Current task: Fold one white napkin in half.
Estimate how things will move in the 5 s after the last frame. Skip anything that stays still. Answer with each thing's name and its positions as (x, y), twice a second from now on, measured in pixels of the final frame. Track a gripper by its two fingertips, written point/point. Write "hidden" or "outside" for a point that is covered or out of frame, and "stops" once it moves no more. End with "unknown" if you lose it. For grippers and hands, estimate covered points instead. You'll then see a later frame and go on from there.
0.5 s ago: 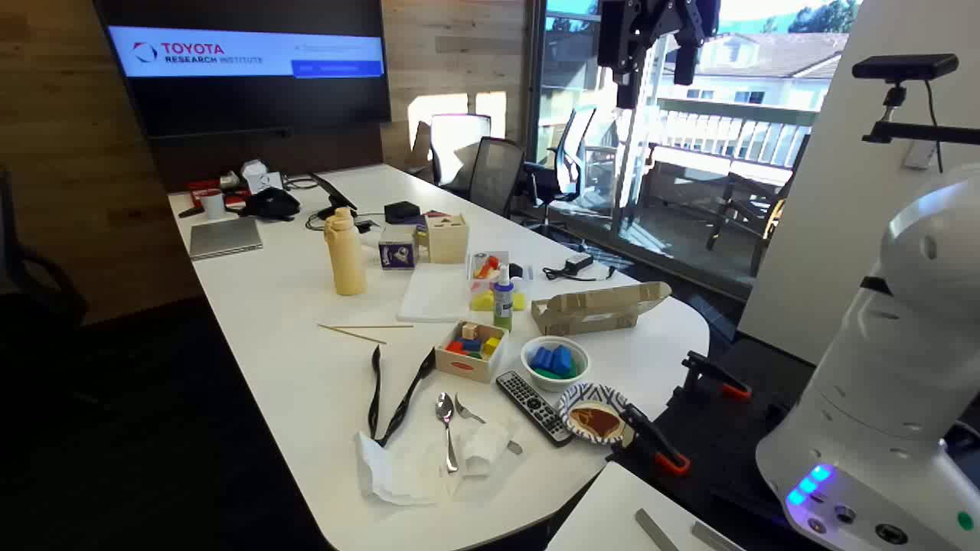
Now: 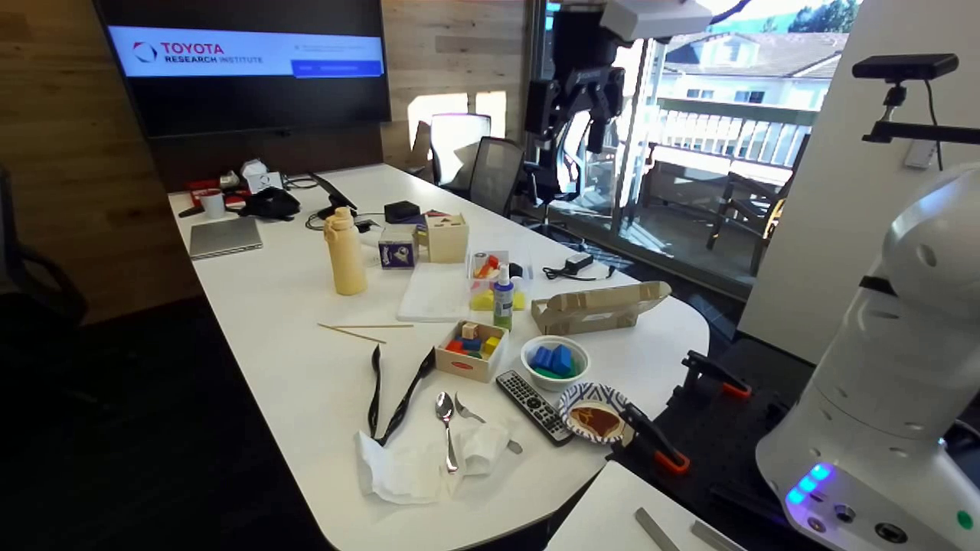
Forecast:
gripper: (591, 151)/(548, 166) (517, 271)/(479, 287) (474, 358)/(439, 374) (462, 374)/(429, 389) (468, 417)/(434, 431) (444, 445)/(409, 460) (424, 447)/(385, 463) (429, 432)/(392, 453) (430, 440)/(405, 457) (422, 448)/(418, 450) (434, 451)/(434, 452)

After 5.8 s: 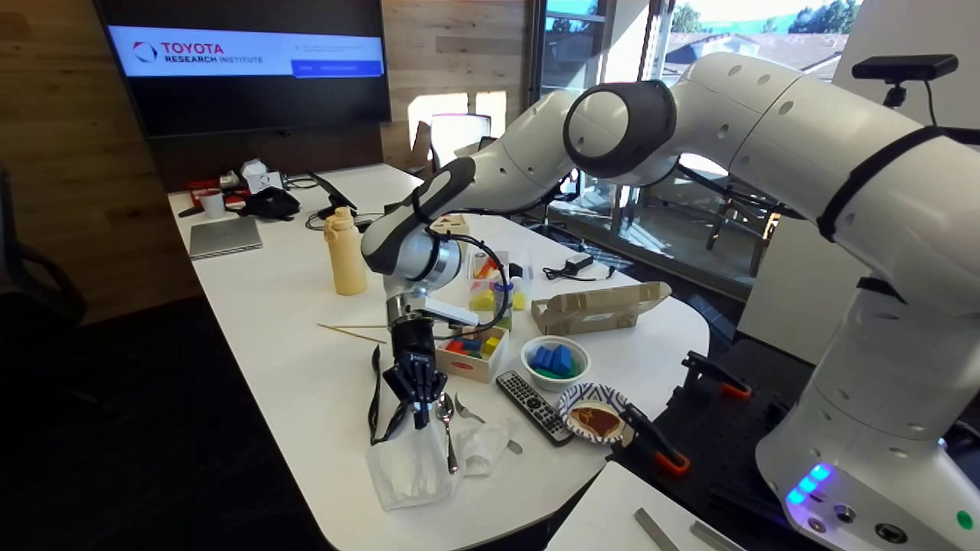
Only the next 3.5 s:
large white paper napkin: (410, 467) (398, 480) (386, 493) (357, 503) stops
gripper: (423, 429)/(423, 429) (417, 445)/(416, 445) (389, 459)/(389, 459) (358, 469)/(358, 469) (350, 470)/(349, 470) (359, 469)/(332, 470) (347, 447)/(290, 449) (372, 417)/(314, 425)

